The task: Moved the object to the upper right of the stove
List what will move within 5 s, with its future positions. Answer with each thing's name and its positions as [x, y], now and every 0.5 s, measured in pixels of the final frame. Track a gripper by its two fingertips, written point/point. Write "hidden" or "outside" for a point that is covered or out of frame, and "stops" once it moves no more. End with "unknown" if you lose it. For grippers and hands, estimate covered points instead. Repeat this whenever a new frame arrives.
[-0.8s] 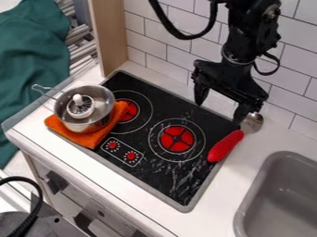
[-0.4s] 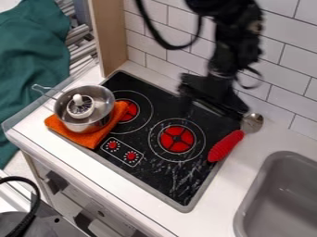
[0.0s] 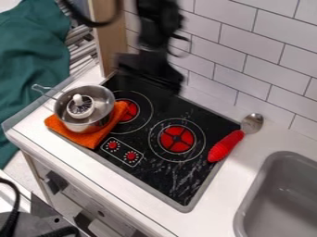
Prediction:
white toy mushroom: [80, 106] [80, 106] [82, 106] [87, 105] [86, 101] [118, 58] [165, 85] [194, 101] [203, 107] stops
black robot gripper: [120, 95]/[161, 112] [84, 102]/[121, 112] [65, 108]/[99, 113] [70, 110]/[103, 115] [69, 105]/[103, 111] [100, 63]/[134, 75] [147, 87]/[180, 99] [177, 102]/[208, 114] [188, 101]/[218, 114] [187, 86]/[220, 99] [191, 76]/[225, 91]

